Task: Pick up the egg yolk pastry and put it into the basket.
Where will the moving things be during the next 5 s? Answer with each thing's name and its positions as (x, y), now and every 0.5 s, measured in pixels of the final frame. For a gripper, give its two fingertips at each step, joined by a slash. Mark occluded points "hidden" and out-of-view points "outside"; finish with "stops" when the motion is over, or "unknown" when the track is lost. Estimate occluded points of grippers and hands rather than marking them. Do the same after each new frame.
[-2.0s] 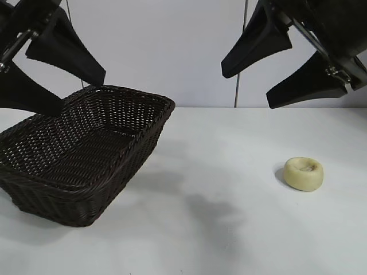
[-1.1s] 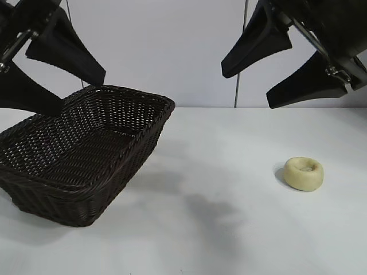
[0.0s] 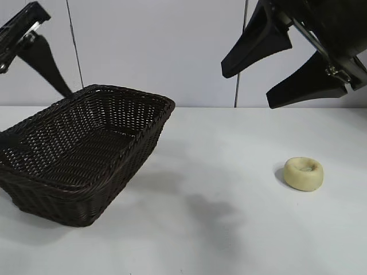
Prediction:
dark brown wicker basket: (85, 154) (85, 154) (85, 154) (85, 154) (87, 154) (92, 154) (100, 151) (121, 126) (139, 142) (140, 151) (133, 146)
left gripper: (72, 97)/(18, 142) (34, 129)/(3, 166) (30, 131)/(0, 166) (40, 149)/(0, 189) (41, 173)/(4, 211) (31, 174)/(17, 190) (30, 166)/(23, 176) (41, 144)/(34, 151) (59, 139)/(50, 144) (68, 138)/(59, 143) (64, 136)/(55, 141)

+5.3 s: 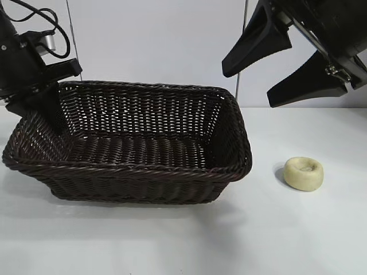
dark brown wicker basket: (129, 143) (133, 156) (134, 166) stops
left gripper: (61, 135)/(53, 140) (68, 146)/(58, 151) (76, 131)/(51, 139) (58, 97)/(19, 107) (18, 81)/(0, 90) (1, 69)/(0, 79) outside outside outside outside outside
right gripper: (225, 73)/(270, 104) (225, 73)/(270, 104) (225, 74)/(270, 104) (225, 74)/(270, 104) (225, 74)/(270, 104) (225, 74)/(270, 104) (225, 75)/(270, 105) (225, 77)/(270, 107) (227, 62)/(274, 93) (253, 62)/(303, 87) (296, 109)/(347, 122)

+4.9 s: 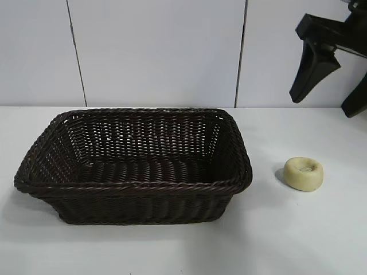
pale yellow egg yolk pastry: (303, 174) (303, 174) (303, 173) (304, 156) (308, 99) (244, 101) (185, 120) (149, 140) (154, 159) (158, 168) (158, 168)
right gripper: (295, 101)/(347, 115) (295, 139)/(341, 151) (287, 158)/(326, 166) (296, 158)/(322, 155) (300, 103)/(326, 96) (236, 105)/(262, 96) (178, 124)/(201, 117) (139, 141)/(164, 139) (130, 140)/(168, 146) (149, 116)/(197, 125) (238, 104)/(285, 106)

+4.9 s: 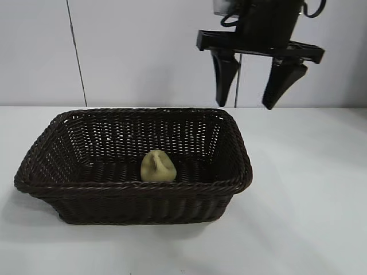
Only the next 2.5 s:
right gripper: (221, 106)/(268, 108) (320, 99)/(361, 99) (366, 117)/(366, 119) outside outside outside

